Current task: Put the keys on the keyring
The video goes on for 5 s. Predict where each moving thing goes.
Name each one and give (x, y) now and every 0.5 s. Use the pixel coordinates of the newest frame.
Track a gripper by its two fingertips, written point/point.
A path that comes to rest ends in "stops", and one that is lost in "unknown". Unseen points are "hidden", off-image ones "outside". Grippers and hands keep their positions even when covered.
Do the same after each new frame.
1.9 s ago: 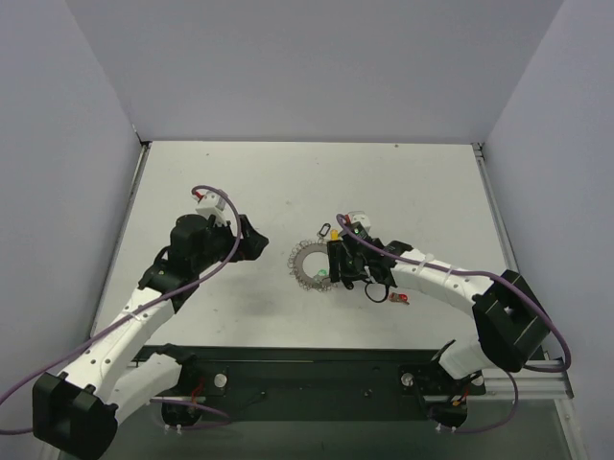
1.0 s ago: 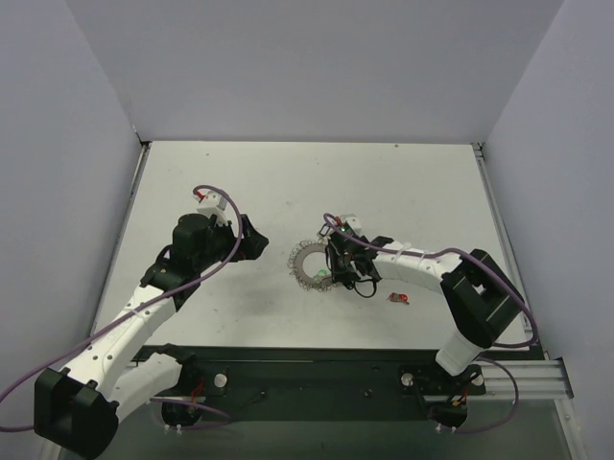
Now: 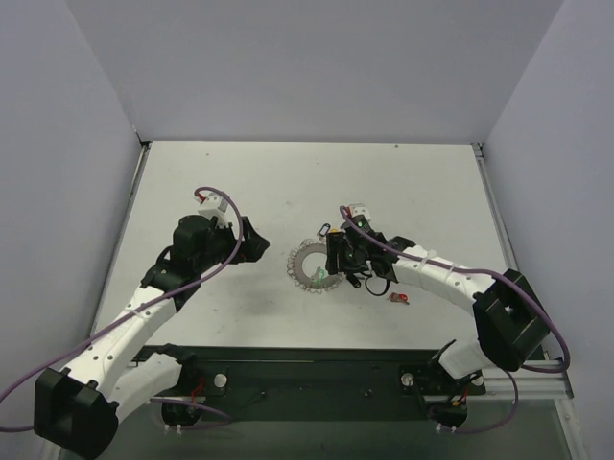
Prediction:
metal keyring disc with tagged keys: (315, 266) (315, 266) (315, 266) (315, 266) (318, 266) (318, 266) (318, 265) (309, 260) (312, 267) (316, 283) (314, 284)
robot's left gripper: (240, 243)/(268, 242) (241, 246)/(268, 245) (245, 252)/(271, 252) (265, 259)/(279, 258) (286, 263)/(298, 264) (285, 263)/(294, 264) (290, 264)/(290, 264) (291, 247)/(291, 247) (293, 245)/(293, 245) (302, 260)/(302, 260) (303, 261)/(303, 261)
robot's right gripper: (329, 266)/(345, 264) (335, 271)/(344, 270) (337, 263)/(346, 262) (319, 254)/(328, 253) (324, 243)/(333, 243) (329, 247)/(337, 246) (329, 247)/(338, 247) (326, 248)/(340, 245) (321, 249)/(335, 236) (311, 258)/(317, 246) (309, 263)/(311, 256)

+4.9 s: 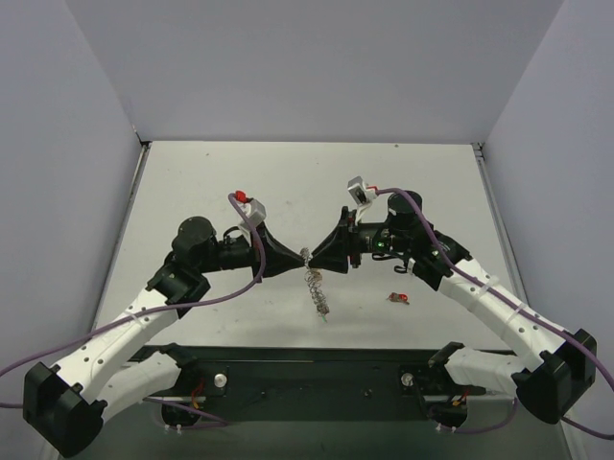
metal keyring disc with tagged keys: (315, 284) (305, 283) (300, 289) (300, 295) (306, 302) (308, 307) (307, 308) (310, 307) (310, 300) (308, 299) (303, 310)
robot's left gripper: (304, 261)/(304, 261) (304, 258)/(304, 258) (302, 257)/(302, 257) (286, 247)/(295, 266) (293, 250)/(300, 266) (306, 272)/(306, 287) (314, 281)/(314, 289) (316, 283)/(316, 285) (314, 275)/(314, 277) (307, 281)/(307, 283) (303, 293)/(302, 294)
robot's right gripper: (309, 262)/(311, 255) (306, 260)/(307, 257) (305, 258)/(305, 257) (308, 267)/(309, 267) (315, 277)/(315, 277) (315, 280)/(315, 280) (315, 280)/(315, 280) (316, 282)/(316, 282) (328, 273)/(331, 250) (330, 264)/(333, 243) (332, 265)/(335, 243)

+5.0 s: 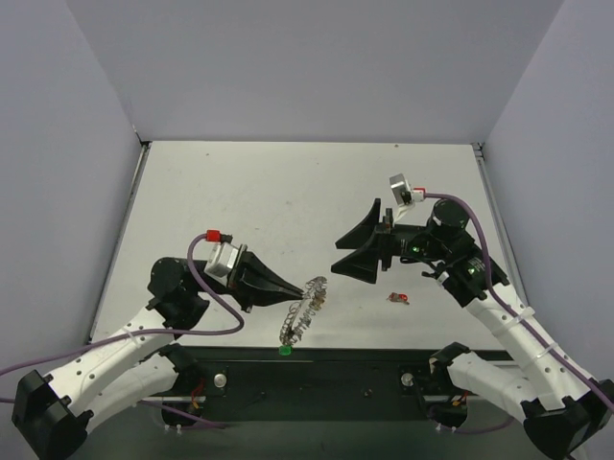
metal keyring disc with tagged keys: (303, 310) (306, 303) (309, 295) (311, 289) (313, 290) (315, 295) (316, 300) (319, 310) (317, 318) stops
robot's left gripper: (302, 293)/(302, 295) (304, 291)/(303, 292) (309, 266)/(309, 267) (309, 264)/(309, 266) (309, 264)/(309, 265) (311, 265)/(311, 266) (308, 259)/(310, 274) (308, 258)/(308, 283) (311, 286)/(309, 306) (317, 294)/(316, 308) (321, 293)/(320, 303)
robot's right gripper: (332, 265)/(335, 243) (336, 267)/(339, 245) (324, 279)/(327, 259) (319, 269)/(322, 256) (312, 267)/(314, 258) (312, 266)/(312, 266) (318, 276)/(318, 276) (327, 282)/(327, 282) (317, 300)/(317, 300) stops

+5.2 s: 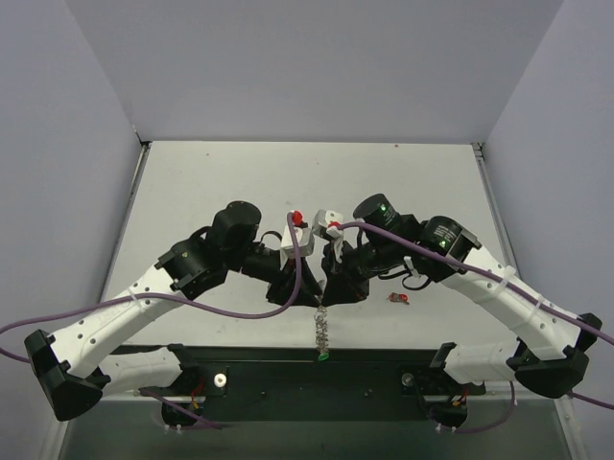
metal keyring disc with tagged keys: (321, 319) (319, 322) (317, 309) (315, 295) (314, 281) (316, 283) (318, 280) (319, 279) (319, 288) (324, 298) (325, 309)
robot's left gripper: (321, 292)/(320, 304) (321, 292)/(321, 302) (324, 293)/(324, 293) (317, 279)/(317, 279) (311, 260)/(311, 260) (312, 257)/(312, 257) (312, 257)/(312, 257) (313, 257)/(313, 257) (305, 255)/(309, 272) (310, 256)/(314, 275) (317, 271)/(319, 288)
robot's right gripper: (320, 300)/(320, 300) (318, 298)/(318, 298) (321, 293)/(322, 289) (328, 284)/(340, 254) (318, 274)/(328, 250) (315, 260)/(322, 243) (312, 252)/(313, 249) (311, 250)/(311, 250) (315, 262)/(315, 262) (318, 272)/(318, 272) (323, 278)/(323, 278)

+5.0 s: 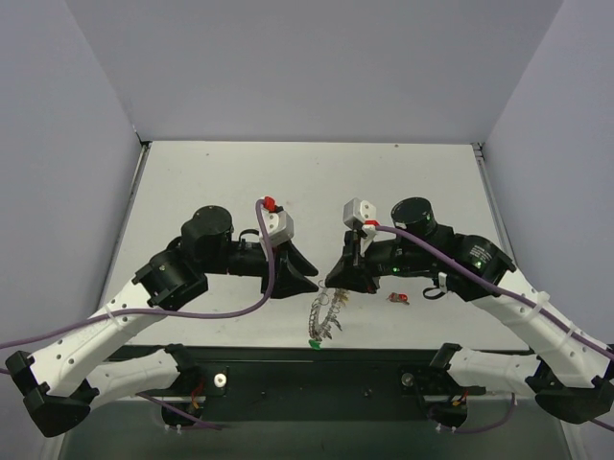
metal keyring disc with tagged keys: (325, 310) (319, 306) (324, 306) (332, 307) (325, 304) (327, 304) (317, 303) (304, 306) (309, 306) (310, 297) (309, 308)
robot's left gripper: (317, 272)/(319, 288) (322, 274)/(323, 287) (327, 278)/(328, 286) (328, 278)/(328, 286) (332, 284)/(332, 284) (325, 283)/(325, 283) (312, 286)/(312, 286) (304, 285)/(304, 285) (304, 284)/(304, 284) (306, 285)/(306, 285) (305, 292)/(305, 292)
robot's right gripper: (323, 279)/(323, 279) (324, 281)/(324, 281) (325, 280)/(325, 280) (327, 279)/(327, 279) (329, 279)/(329, 279) (336, 276)/(347, 245) (341, 257)/(361, 228) (341, 257)/(362, 229) (342, 261)/(363, 234) (343, 273)/(366, 255) (348, 267)/(373, 257)

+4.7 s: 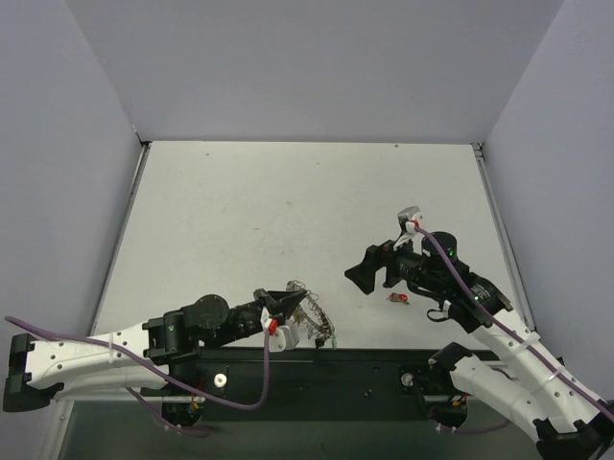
metal keyring disc with tagged keys: (311, 310) (307, 307) (304, 302) (300, 308) (297, 312) (296, 311) (296, 313) (296, 311) (298, 311) (296, 316) (293, 316)
robot's left gripper: (306, 291)/(306, 291) (304, 288)/(304, 288) (303, 288)/(303, 288) (298, 286)/(298, 286) (292, 296)/(292, 296) stops
robot's right gripper: (346, 270)/(369, 254) (349, 266)/(373, 258) (354, 267)/(380, 262) (382, 281)/(409, 285) (388, 285)/(401, 289) (383, 290)/(395, 294) (385, 294)/(394, 298) (386, 294)/(387, 294) stops

